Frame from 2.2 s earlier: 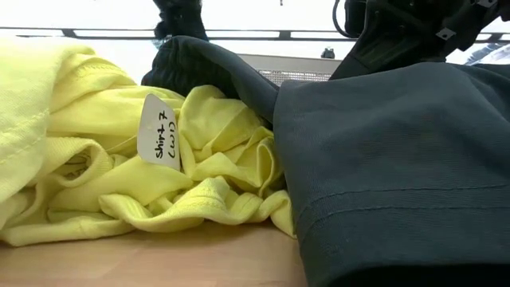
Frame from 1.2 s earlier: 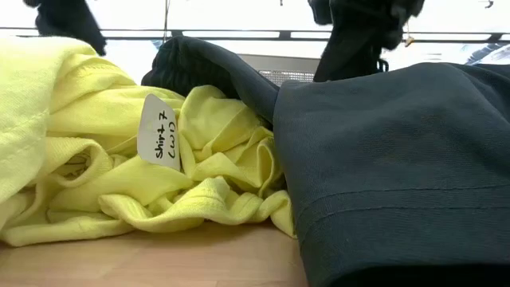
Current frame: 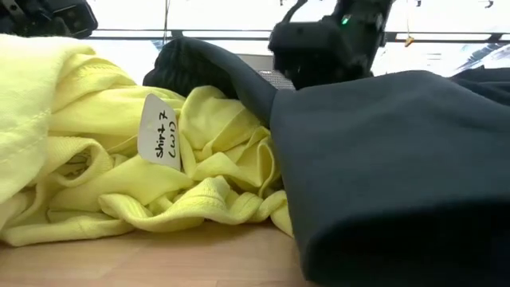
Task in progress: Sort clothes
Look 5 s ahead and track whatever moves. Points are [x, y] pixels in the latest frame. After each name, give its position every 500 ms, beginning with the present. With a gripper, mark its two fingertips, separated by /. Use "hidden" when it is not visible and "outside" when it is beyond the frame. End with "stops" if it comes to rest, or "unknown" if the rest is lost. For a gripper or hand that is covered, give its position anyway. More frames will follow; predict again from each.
dark navy shorts: [373, 158] [363, 136] [335, 68] [279, 32] [277, 31] [290, 57] [284, 96] [288, 117] [288, 121] stops
robot's left gripper: [110, 97]/[104, 88] [112, 96]/[106, 88] [115, 91]/[109, 83] [119, 78]/[110, 69] [118, 83]/[109, 75] [120, 82]/[111, 75] [120, 82]/[112, 75] [120, 82]/[112, 75] [120, 84]/[111, 77] [119, 85]/[111, 78] [114, 85]/[103, 77]
robot's right gripper: [303, 153]/[319, 158] [329, 69]/[329, 69] outside outside outside outside [285, 75]/[285, 75] [284, 153]/[286, 153] [283, 154]/[290, 155] [284, 69]/[293, 75] [328, 19]/[335, 27]

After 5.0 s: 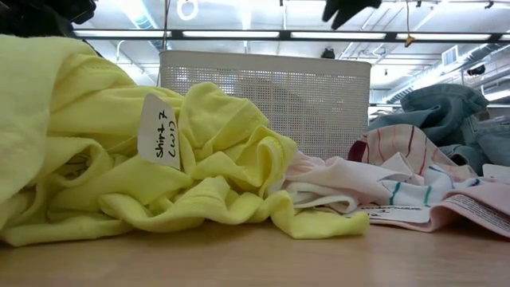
robot's right gripper: [328, 19]/[335, 27] [362, 28]/[369, 37] [390, 77]/[397, 83] [385, 118]/[392, 123] [383, 120]/[391, 126] [383, 120]/[390, 126] [383, 120]/[390, 126] [379, 117]/[388, 124] [372, 118]/[379, 125] [390, 143]/[398, 144] [406, 152]/[413, 151]

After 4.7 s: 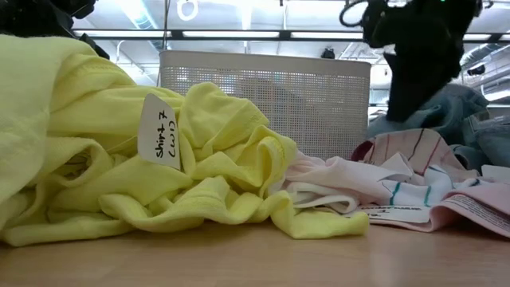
pink sock with red stripes: [412, 155] [415, 160] [408, 49] [322, 32] [293, 73] [323, 140] hidden hidden hidden hidden hidden
pale pink underwear: [344, 177] [344, 177] [344, 177] [344, 177] [344, 177] [344, 177] [344, 177] [344, 177] [349, 175] [340, 142] [332, 109]
coral red garment: hidden hidden [414, 179] [414, 179] [414, 179] [414, 179] [414, 179] [414, 179] [414, 179] [398, 157] [382, 136]
white sock with teal stripes: [422, 190] [422, 190] [422, 190] [422, 190] [422, 190] [422, 190] [422, 190] [422, 190] [427, 190] [431, 190] [434, 191]
robot's right gripper: [390, 119]/[398, 120] [420, 165]/[422, 164] [388, 43]/[388, 43] outside/[292, 0] [259, 34]/[266, 37] outside/[299, 14] [328, 31]/[336, 46] [337, 150]/[347, 152] [355, 185]/[356, 185] [347, 50]/[348, 50] [336, 24]/[337, 25]

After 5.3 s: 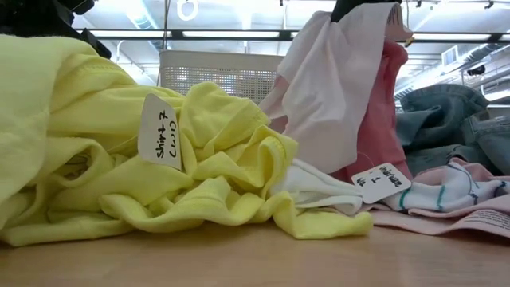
pale pink underwear: [327, 89] [327, 95] [335, 119] [346, 148] [346, 148] [328, 124] [283, 66] [237, 8] [260, 47] [264, 73] [271, 81]
coral red garment: [373, 124] [373, 129] [376, 145] [379, 163] [379, 163] [379, 163] [377, 162] stops
robot's right gripper: [335, 22]/[336, 25] [333, 21]/[335, 24] [335, 30]/[335, 30] [335, 42]/[337, 45] [329, 130]/[334, 127] [318, 99]/[318, 99] outside outside [252, 14]/[255, 16] [258, 22]/[269, 32] [307, 47]/[316, 54]

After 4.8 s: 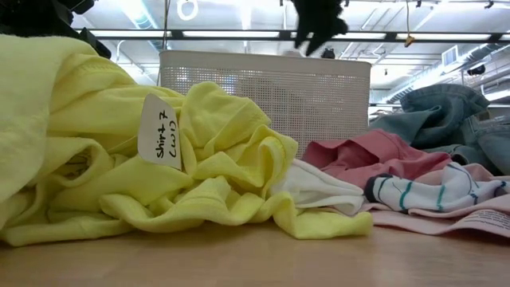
yellow shirt: [135, 155] [135, 155] [135, 155] [135, 155] [135, 155] [135, 155] [135, 166] [135, 164] [135, 140] [138, 121] [151, 119]
white garment: [301, 187] [301, 187] [301, 187] [301, 187] [301, 187] [301, 187] [302, 186] [300, 181] [293, 168] [285, 159] [273, 167]
robot's left gripper: [117, 71]/[105, 62] [117, 71]/[106, 62] [126, 39]/[115, 24] outside [152, 43]/[137, 18] [132, 31]/outside [106, 149]/[99, 132] [115, 74]/[115, 72] outside outside outside
robot's right gripper: [299, 46]/[309, 54] [316, 29]/[324, 37] outside [418, 12]/[423, 23] [428, 38]/[434, 49] [443, 30]/[444, 46] [472, 12]/[466, 36] [496, 22]/[483, 46] [501, 63]/[488, 82] [451, 110]/[441, 126] [399, 112]/[393, 122]

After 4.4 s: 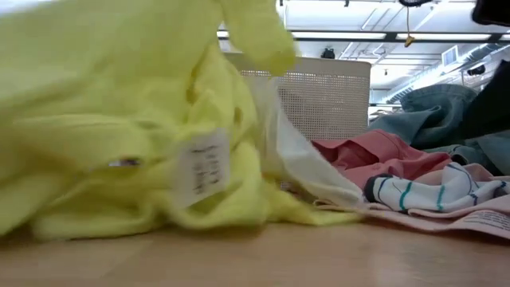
yellow shirt: [135, 121] [148, 119] [161, 117] [169, 116] [169, 116] [169, 116] [169, 116] [170, 115] [183, 94] [211, 64] [209, 54]
white garment: [287, 158] [275, 166] [264, 173] [257, 178] stops
robot's left gripper: outside outside [224, 34]/[225, 34] [226, 82]/[235, 75] [204, 15]/[211, 2] [155, 31]/[161, 16] [140, 88]/[148, 74] [134, 151]/[142, 141] [182, 44]/[182, 43] outside outside
robot's right gripper: [461, 119]/[452, 134] [415, 106]/[407, 119] [363, 73]/[360, 89] [377, 49]/[371, 70] stops

